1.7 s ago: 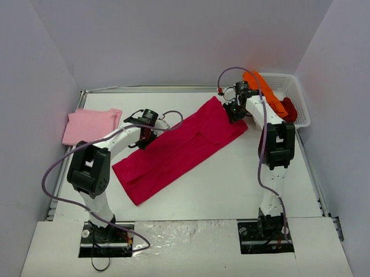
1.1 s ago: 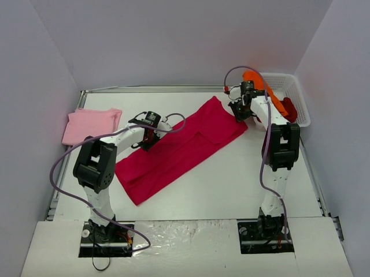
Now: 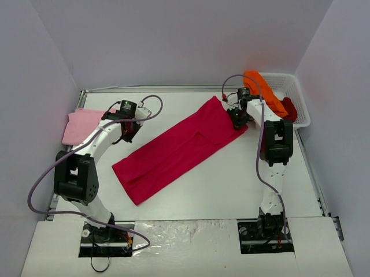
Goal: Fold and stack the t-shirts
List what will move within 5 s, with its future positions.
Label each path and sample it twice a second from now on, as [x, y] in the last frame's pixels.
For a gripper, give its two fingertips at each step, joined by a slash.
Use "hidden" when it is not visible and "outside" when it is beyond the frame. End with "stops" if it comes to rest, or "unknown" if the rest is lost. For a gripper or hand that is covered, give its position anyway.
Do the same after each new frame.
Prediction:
crimson t-shirt: [180, 150] [180, 147] [179, 145] [175, 146] [180, 145] [180, 145] [179, 146] [178, 147] [176, 144] [177, 142] [178, 141]
robot's left gripper: [126, 140]/[126, 140] [116, 139]/[116, 139] [111, 142]/[111, 142] [108, 142]/[108, 142] [111, 142]/[111, 142] [112, 140]/[112, 140] [113, 141]/[113, 141] [113, 141]/[113, 141] [113, 143]/[113, 143] [114, 145]/[114, 145] [114, 140]/[114, 140]
robot's right gripper: [235, 129]/[235, 129] [231, 117]/[231, 117] [219, 107]/[219, 107] [214, 104]/[214, 103] [238, 106]/[241, 104] [244, 102]/[244, 102] [238, 124]/[238, 124] [227, 129]/[227, 129] [220, 117]/[220, 117] [218, 109]/[218, 109] [232, 99]/[232, 99]

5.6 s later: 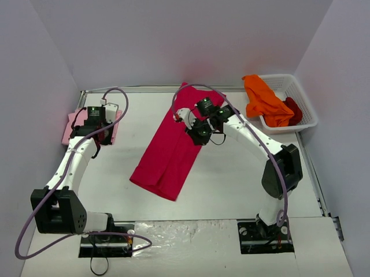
crimson t-shirt: [178, 141] [179, 142] [180, 142] [181, 143] [187, 144] [194, 146] [195, 143] [196, 141] stops
robot's left gripper: [104, 141]/[104, 141] [97, 141]/[97, 141] [99, 143]/[99, 143] [101, 143]/[101, 143] [103, 143]/[103, 143] [105, 144]/[105, 144] [106, 144]/[106, 144] [107, 144]/[107, 144] [110, 145]/[110, 145] [120, 131]/[120, 131] [150, 113]/[150, 113]
robot's right gripper: [195, 144]/[195, 144] [183, 162]/[183, 162] [174, 169]/[174, 169] [179, 174]/[179, 174] [191, 178]/[191, 178] [204, 175]/[204, 175] [207, 171]/[207, 171] [206, 164]/[206, 164] [206, 162]/[206, 162] [204, 145]/[205, 143] [210, 145]/[210, 145]

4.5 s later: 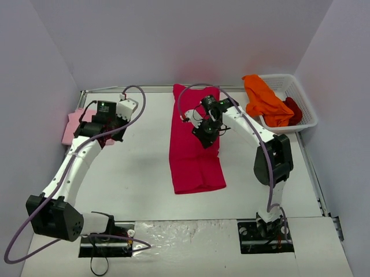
crimson t-shirt: [196, 139] [196, 139] [196, 139] [196, 139] [196, 140] [196, 138] [197, 137] [198, 134] stops
robot's left gripper: [120, 134]/[120, 134] [144, 111]/[144, 111] [179, 124]/[179, 124] [181, 129]/[181, 129] [181, 133]/[181, 133] [183, 129]/[183, 129] [182, 124]/[182, 124] [179, 120]/[179, 120] [179, 117]/[179, 117] [161, 103]/[166, 105] [147, 127]/[155, 134]
robot's right gripper: [204, 147]/[205, 145] [210, 143]/[210, 143] [212, 150]/[212, 150] [209, 149]/[209, 149] [210, 149]/[210, 149] [210, 147]/[210, 147] [210, 141]/[210, 141] [208, 135]/[208, 135] [207, 130]/[207, 130] [209, 124]/[211, 121] [219, 138]/[223, 132]

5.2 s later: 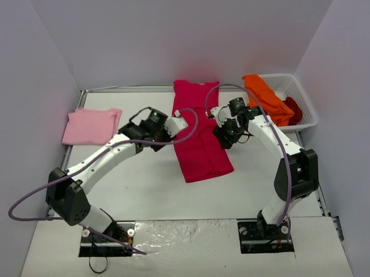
robot's left gripper: [157, 140]/[160, 145] [172, 162]/[173, 169] [182, 171]/[183, 177] [185, 175]/[187, 182] [186, 177]/[187, 184] [187, 179]/[187, 179] [181, 175]/[181, 175] [176, 177]/[176, 177] [178, 176]/[178, 176] [174, 175]/[174, 175] [173, 174]/[173, 174]
robot's right gripper: [222, 147]/[227, 142] [243, 145]/[250, 141] [243, 147]/[250, 144] [242, 148]/[249, 145] [242, 148]/[249, 145] [242, 148]/[249, 145] [241, 150]/[247, 147] [232, 154]/[236, 148] [226, 165]/[228, 156] [216, 180]/[216, 170] [214, 187]/[214, 177]

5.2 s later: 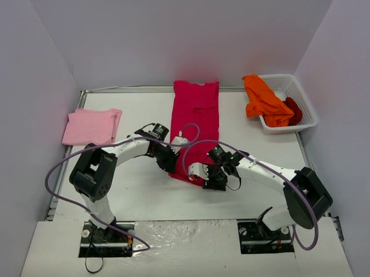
robot's left gripper: [173, 174]/[173, 174] [173, 174]/[173, 174] [173, 175]/[173, 175] [174, 179]/[174, 179] [172, 185]/[172, 185] [170, 187]/[170, 187] [172, 178]/[172, 178] [173, 165]/[173, 165] [174, 156]/[174, 156] [174, 146]/[174, 146] [175, 138]/[175, 138]
robot's right gripper: [213, 189]/[213, 180] [212, 187]/[212, 183] [212, 184]/[212, 184] [213, 188]/[213, 188] [215, 191]/[215, 191] [215, 190]/[215, 190] [215, 181]/[215, 181] [216, 167]/[216, 167] [215, 155]/[215, 155] [215, 144]/[215, 144] [217, 138]/[217, 138]

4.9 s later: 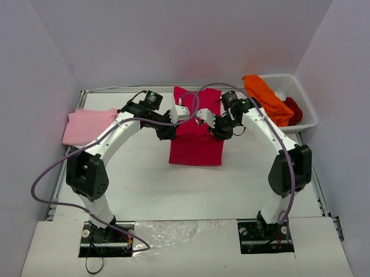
robot's left gripper: [174, 140]/[174, 140] [176, 135]/[176, 135] [176, 130]/[176, 130] [177, 128]/[177, 128] [177, 129]/[177, 129] [178, 128]/[178, 128] [177, 116]/[179, 120] [168, 141]/[169, 144] [169, 157]/[170, 161] [169, 155]/[170, 158] [172, 157]/[172, 161]
robot's right gripper: [217, 139]/[217, 139] [216, 134]/[216, 134] [215, 129]/[215, 129] [216, 129]/[216, 129] [215, 129]/[215, 129] [215, 130]/[216, 126] [214, 122]/[217, 115] [216, 132]/[218, 128] [219, 148]/[222, 143] [224, 146]/[228, 142] [225, 147]/[229, 142]

